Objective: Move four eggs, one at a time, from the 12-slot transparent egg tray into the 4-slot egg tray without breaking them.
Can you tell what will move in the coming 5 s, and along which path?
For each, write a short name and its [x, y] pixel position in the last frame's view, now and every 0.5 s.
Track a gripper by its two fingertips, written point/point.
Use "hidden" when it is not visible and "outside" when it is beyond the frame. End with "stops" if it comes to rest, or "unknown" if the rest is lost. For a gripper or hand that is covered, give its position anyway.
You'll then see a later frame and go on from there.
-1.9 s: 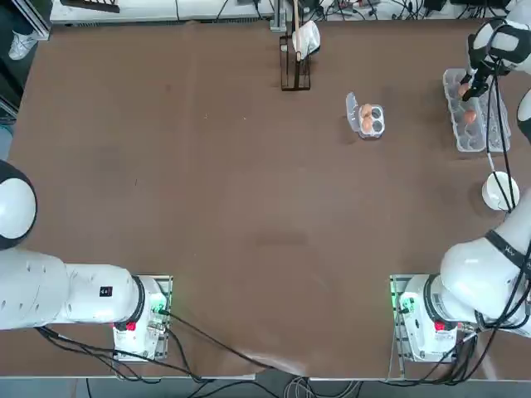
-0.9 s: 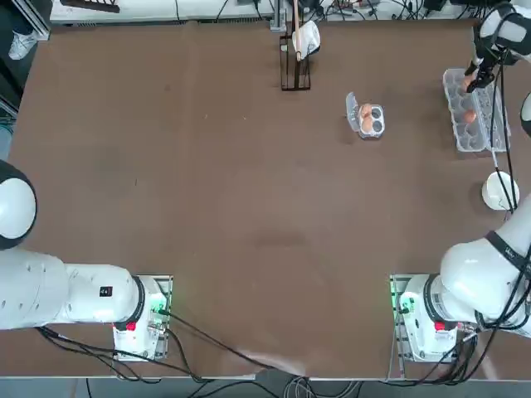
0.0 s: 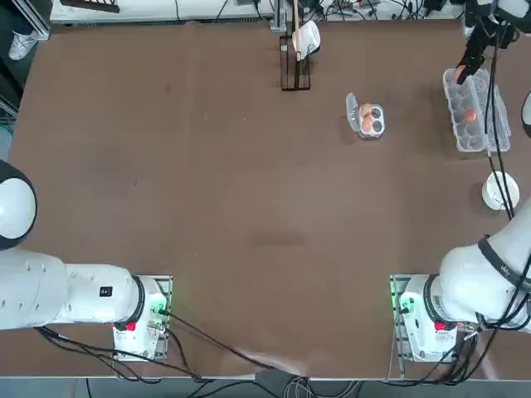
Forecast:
brown egg: [460, 74] [441, 76] [422, 83] [406, 94] [390, 105] [381, 113] [381, 117] [381, 120] [380, 120] stops
right gripper: [458, 68]/[460, 82] [441, 71]/[439, 84] [424, 79]/[417, 88] [409, 91]/[401, 99] [393, 103]/[385, 110] [386, 110]/[377, 117] [387, 114]/[376, 121] [387, 117]/[376, 124] stops

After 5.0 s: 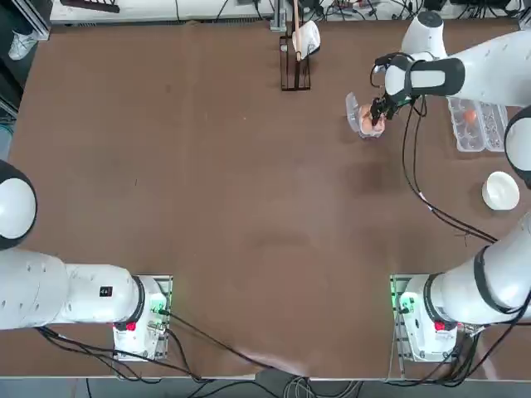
right gripper: [388, 118]/[373, 124] [390, 115]/[373, 123] [404, 106]/[386, 113] [430, 101]/[417, 112] [452, 102]/[444, 119] [463, 102]/[460, 122] [470, 97]/[470, 120] [472, 94]/[474, 118] [470, 98]/[473, 122] [468, 102]/[472, 124] [467, 104]/[471, 126]

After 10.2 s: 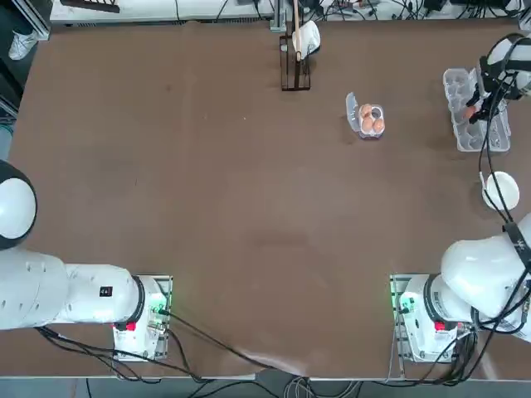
brown egg: [470, 113] [478, 100] [470, 91] [453, 84] [433, 83] [412, 81] [398, 85] [389, 90] [384, 95] [381, 100] [380, 105]
right gripper: [467, 104]/[471, 122] [475, 92]/[479, 109] [468, 83]/[470, 101] [451, 77]/[451, 94] [431, 76]/[428, 90] [411, 75]/[406, 86] [399, 79]/[392, 90] [392, 85]/[384, 94] [387, 90]/[378, 98] [385, 96]/[375, 104] [386, 101]/[375, 109]

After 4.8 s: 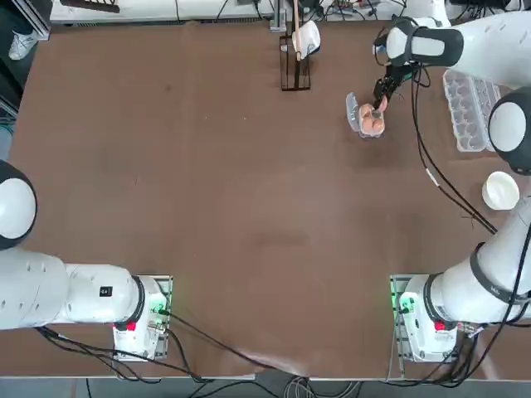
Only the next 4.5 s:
right gripper: [386, 99]/[375, 107] [387, 102]/[375, 110] [388, 102]/[374, 111] [390, 100]/[373, 109] [395, 90]/[378, 99] [410, 74]/[391, 83] [425, 66]/[404, 73] [442, 61]/[418, 64] [457, 51]/[431, 51] [475, 36]/[446, 36]

